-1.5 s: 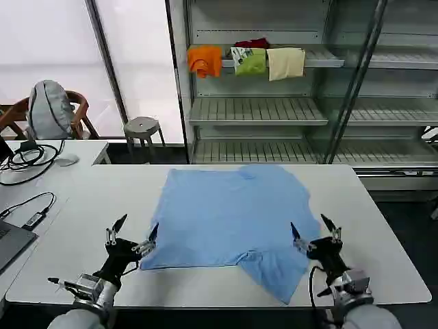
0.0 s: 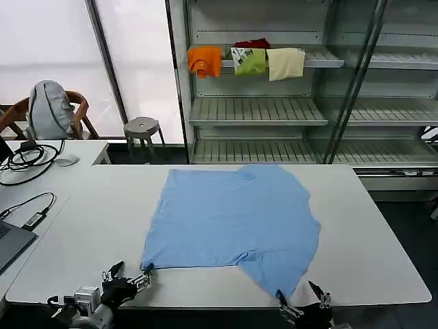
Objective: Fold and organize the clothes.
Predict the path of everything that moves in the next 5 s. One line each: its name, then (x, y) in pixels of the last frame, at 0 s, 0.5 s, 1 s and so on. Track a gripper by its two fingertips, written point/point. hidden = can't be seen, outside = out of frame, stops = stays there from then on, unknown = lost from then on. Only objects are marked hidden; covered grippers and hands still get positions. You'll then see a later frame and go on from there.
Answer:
light blue T-shirt: (236, 223) (236, 221) (236, 220) (235, 214) (234, 206) (233, 202) stops
robot's left gripper: (134, 262)/(142, 262) (142, 265)/(142, 265) (144, 257)/(145, 257) (149, 232)/(149, 232) (155, 218)/(155, 218) (155, 212)/(155, 212) (156, 209)/(157, 209) (154, 211)/(155, 211) (140, 205)/(160, 207) (135, 218)/(157, 221) (146, 226)/(146, 226)
robot's right gripper: (280, 292)/(306, 284) (288, 293)/(288, 293) (288, 278)/(288, 278) (292, 233)/(292, 233) (290, 210)/(290, 210) (285, 203)/(285, 203) (286, 202)/(286, 202) (287, 202)/(287, 202) (285, 202)/(306, 196) (291, 218)/(314, 213) (306, 228)/(306, 228)

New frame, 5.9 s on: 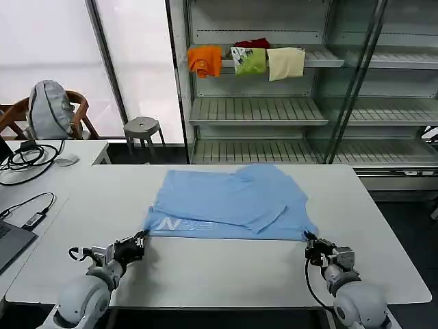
light blue T-shirt: (232, 204) (227, 222) (219, 240) (216, 244) stops
robot's left gripper: (146, 232)/(146, 232) (135, 251)/(135, 251) (104, 272)/(130, 277) (96, 259)/(124, 266) (111, 222)/(138, 230) (119, 201)/(142, 206) (127, 197)/(147, 200) (136, 195)/(155, 198) (136, 193)/(155, 197) (146, 196)/(146, 197) (147, 200)/(147, 200)
robot's right gripper: (306, 237)/(306, 237) (310, 256)/(310, 256) (300, 275)/(321, 270) (296, 270)/(324, 263) (291, 217)/(317, 212) (261, 178)/(283, 175) (261, 173)/(281, 170) (259, 184)/(279, 181) (255, 184)/(274, 182) (260, 187)/(262, 187) (257, 189)/(257, 189)

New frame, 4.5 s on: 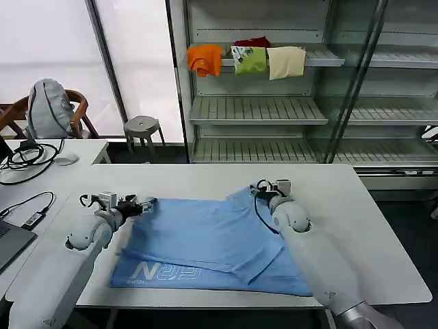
light blue T-shirt: (216, 244) (213, 244) (210, 243) (209, 242) (208, 247) (208, 252) (208, 253) stops
robot's left gripper: (146, 196)/(146, 197) (147, 200)/(147, 200) (146, 199)/(147, 199) (143, 197)/(143, 197) (141, 206)/(141, 206) (140, 217)/(140, 217) (137, 223)/(138, 224) (135, 230)/(136, 230) (123, 230)/(145, 237) (110, 233)/(136, 234) (110, 245)/(135, 241)
robot's right gripper: (260, 187)/(262, 187) (257, 189)/(257, 189) (256, 189)/(256, 189) (259, 188)/(259, 188) (264, 197)/(264, 197) (271, 209)/(271, 209) (273, 216)/(273, 216) (273, 219)/(273, 219) (264, 224)/(286, 219) (275, 218)/(298, 213) (282, 217)/(307, 212)

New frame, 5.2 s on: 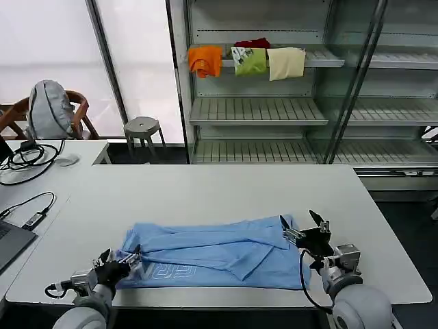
light blue T-shirt: (211, 255) (209, 255) (205, 254) (140, 254) (121, 251) (151, 252) (155, 252) stops
robot's left gripper: (120, 245)/(129, 244) (132, 251)/(132, 251) (126, 248)/(126, 248) (57, 243)/(57, 243) (47, 215)/(47, 215) (130, 222)/(130, 222) (161, 221)/(161, 221) (171, 218)/(171, 218) (176, 217)/(176, 217) (176, 214)/(199, 216) (151, 202)/(176, 204)
robot's right gripper: (282, 217)/(307, 212) (282, 219)/(307, 214) (283, 218)/(308, 214) (283, 215)/(308, 210) (288, 214)/(314, 209) (297, 212)/(323, 208) (299, 213)/(326, 209) (298, 213)/(324, 209) (297, 214)/(323, 210) (296, 213)/(322, 209) (290, 210)/(316, 206)

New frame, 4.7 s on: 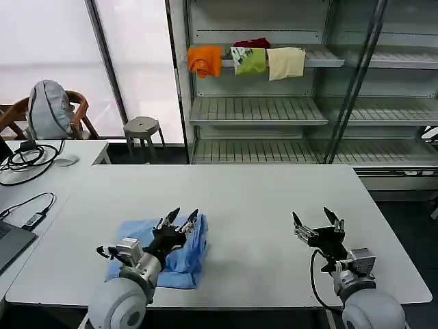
light blue T-shirt: (158, 252) (158, 252) (158, 252) (158, 252) (157, 252) (98, 250) (36, 250) (91, 256) (165, 256) (197, 251) (211, 250)
robot's left gripper: (176, 209)/(200, 211) (126, 215)/(152, 215) (108, 242)/(133, 238) (122, 245)/(122, 245) (130, 248)/(130, 248) (92, 238)/(92, 238) (3, 204)/(3, 204) (130, 229)/(130, 229) (208, 230)/(208, 230) (233, 217)/(254, 235) (259, 226)/(283, 242)
robot's right gripper: (295, 213)/(321, 209) (287, 208)/(313, 204) (287, 210)/(314, 206) (288, 212)/(315, 208) (286, 216)/(313, 211) (281, 214)/(308, 209) (278, 210)/(305, 205) (295, 214)/(323, 210) (311, 207)/(342, 203) (330, 197)/(362, 194) (329, 191)/(360, 188)

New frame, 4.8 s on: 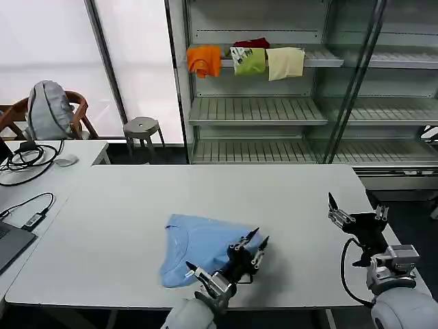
robot's left gripper: (249, 225)/(271, 242) (250, 215)/(275, 228) (138, 193)/(165, 200) (85, 189)/(117, 193) (82, 193)/(113, 197) (82, 196)/(114, 200) (79, 194)/(112, 198) (78, 196)/(110, 199) (76, 198)/(109, 201) (75, 196)/(107, 200) (76, 194)/(109, 198)
robot's right gripper: (332, 194)/(364, 191) (322, 187)/(352, 183) (312, 179)/(341, 174) (292, 187)/(317, 181) (292, 193)/(317, 185) (288, 201)/(312, 193) (272, 206)/(296, 196) (253, 220)/(275, 210) (250, 239)/(270, 229) (249, 236)/(270, 226) (256, 207)/(280, 197)

